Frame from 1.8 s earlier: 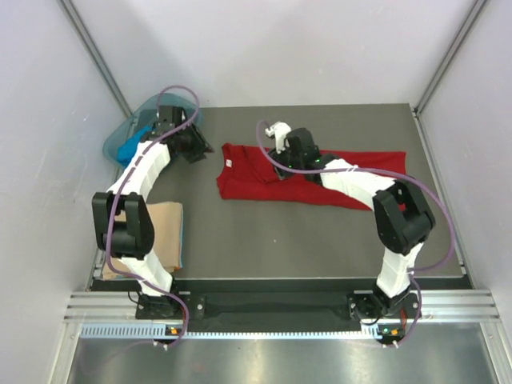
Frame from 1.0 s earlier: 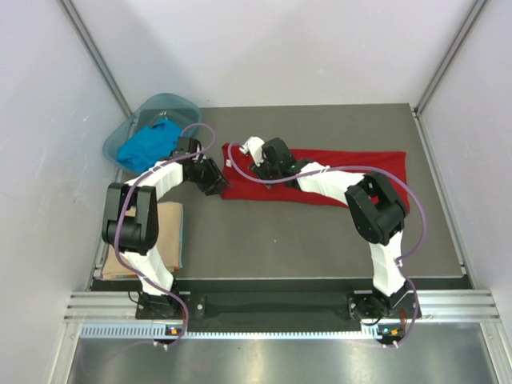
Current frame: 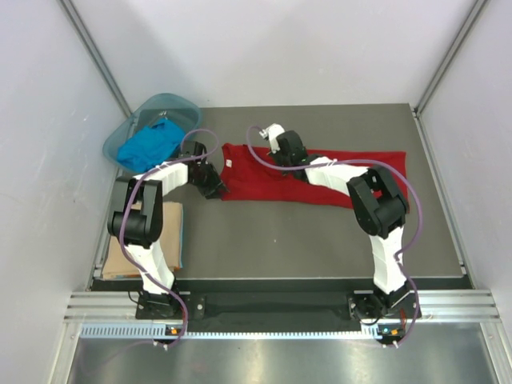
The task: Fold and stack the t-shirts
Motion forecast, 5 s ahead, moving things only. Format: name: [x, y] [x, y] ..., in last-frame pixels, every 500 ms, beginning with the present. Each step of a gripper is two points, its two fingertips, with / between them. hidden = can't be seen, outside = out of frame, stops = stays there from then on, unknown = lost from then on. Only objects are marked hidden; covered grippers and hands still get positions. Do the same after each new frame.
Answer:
robot's left gripper: [223, 196]/[228, 191] [222, 196]/[228, 191] [220, 185]/[226, 180] [229, 152]/[235, 148] [246, 148]/[251, 145] [251, 144]/[256, 141] [251, 145]/[255, 143] [255, 143]/[255, 143] stops
robot's right gripper: [282, 163]/[282, 163] [291, 159]/[291, 159] [293, 156]/[299, 154] [290, 162]/[297, 160] [288, 163]/[292, 163] [290, 164]/[294, 164] [292, 160]/[296, 160] [291, 160]/[296, 161] [292, 163]/[294, 163] [295, 160]/[295, 160] [297, 153]/[297, 153]

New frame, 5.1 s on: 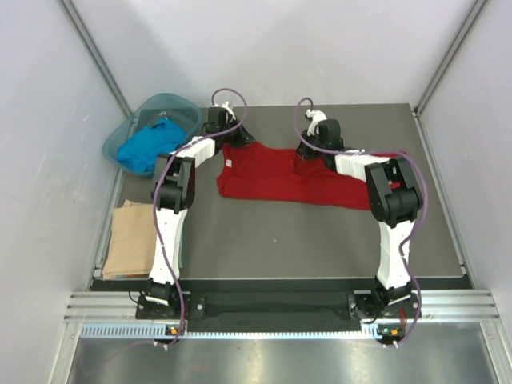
robot's left gripper: [255, 140]/[255, 140] [254, 136]/[254, 136] [255, 132]/[255, 132] [256, 136]/[256, 136] [256, 136]/[256, 136] [255, 139]/[255, 139] [251, 137]/[251, 137] [243, 155]/[243, 155] [232, 161]/[235, 159] [243, 169]/[247, 168] [237, 160]/[244, 157]
robot's right gripper: [297, 151]/[297, 151] [298, 151]/[298, 151] [297, 151]/[303, 150] [294, 150]/[302, 153] [295, 159]/[298, 160] [298, 158]/[298, 158] [295, 154]/[295, 154] [291, 170]/[292, 169] [281, 188]/[285, 186] [281, 182]/[286, 182] [292, 177]/[297, 176]

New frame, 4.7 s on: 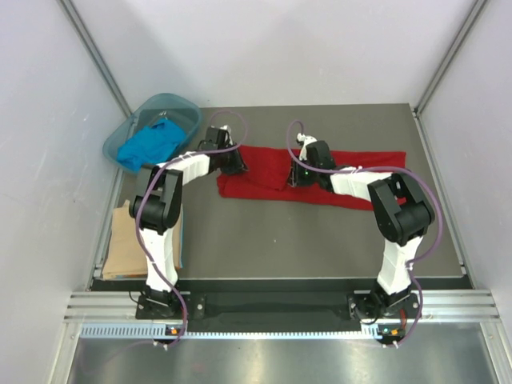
red t-shirt: [314, 177] [314, 177] [314, 177] [313, 177] [313, 173] [312, 169] stops
robot's left gripper: [243, 171]/[247, 169] [226, 172]/[234, 169] [224, 199]/[233, 194] [220, 194]/[220, 194] [222, 167]/[222, 167] [231, 140]/[231, 140] [214, 127]/[224, 122] [271, 181]/[280, 177] [331, 217]/[338, 212] [350, 226]/[358, 220] [355, 230]/[364, 225]
robot's right gripper: [288, 181]/[292, 181] [299, 172]/[305, 172] [341, 175]/[347, 178] [347, 176]/[354, 180] [353, 168]/[359, 172] [353, 156]/[360, 160] [358, 150]/[367, 155] [368, 149]/[385, 157] [383, 157]/[402, 164] [385, 161]/[404, 168] [385, 161]/[405, 168]

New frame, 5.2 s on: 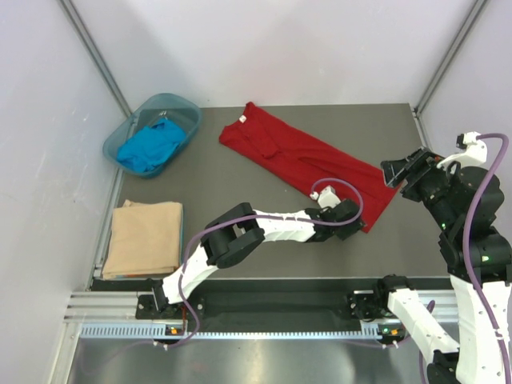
red t-shirt: [310, 166] [310, 166] [310, 166] [310, 166] [310, 166] [310, 166] [309, 166] [307, 169] [304, 182] [298, 191] [290, 195]
robot's left gripper: [356, 230]/[364, 224] [358, 228]/[358, 228] [356, 232]/[356, 232] [351, 236]/[358, 232] [357, 234]/[366, 228] [360, 232]/[365, 228] [361, 230]/[361, 230] [344, 238]/[344, 238] [320, 257]/[320, 257] [297, 268]/[297, 268] [269, 274]/[269, 274]
robot's right gripper: [385, 161]/[405, 168] [386, 160]/[406, 167] [386, 160]/[406, 168] [384, 162]/[405, 169] [384, 162]/[405, 169] [384, 162]/[405, 169] [385, 163]/[407, 170] [383, 159]/[405, 166] [376, 154]/[398, 160] [349, 169]/[367, 172] [337, 172]/[353, 176]

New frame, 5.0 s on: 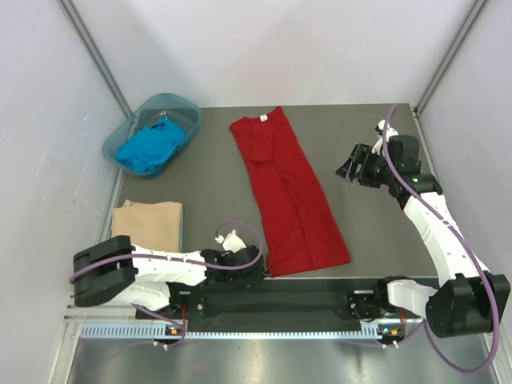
red t-shirt: [290, 195] [290, 195] [290, 195] [289, 194] [287, 191] [285, 187] stops
robot's left gripper: [269, 274]/[269, 274] [245, 237]/[254, 229] [230, 160]/[240, 152] [235, 156]/[244, 148] [237, 145]/[238, 145] [244, 130]/[244, 130] [234, 145]/[242, 140] [254, 218]/[265, 217] [253, 257]/[264, 255] [258, 263]/[268, 261] [255, 248]/[260, 246]
robot's right gripper: [337, 172]/[353, 176] [328, 171]/[344, 175] [321, 175]/[336, 177] [324, 174]/[338, 176] [322, 177]/[336, 180] [319, 176]/[333, 179] [325, 196]/[338, 200] [331, 241]/[341, 245] [329, 248]/[337, 251] [332, 252]/[334, 253] [333, 253]/[333, 253]

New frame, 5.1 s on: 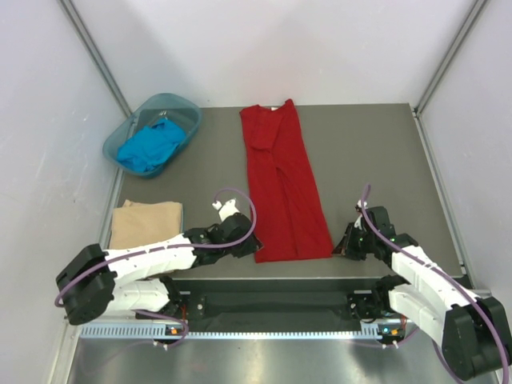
robot's left gripper: [258, 247]/[262, 246] [261, 255]/[262, 255] [274, 244]/[278, 243] [298, 251]/[303, 250] [298, 251]/[304, 250] [295, 254]/[300, 254] [296, 255]/[296, 255] [294, 256]/[294, 256] [293, 256]/[293, 256] [292, 254]/[299, 252] [295, 252]/[299, 252]
robot's right gripper: [333, 253]/[333, 253] [333, 253]/[333, 253] [333, 253]/[337, 255] [338, 238]/[345, 241] [338, 239]/[346, 242] [337, 240]/[344, 243] [334, 245]/[342, 248] stops

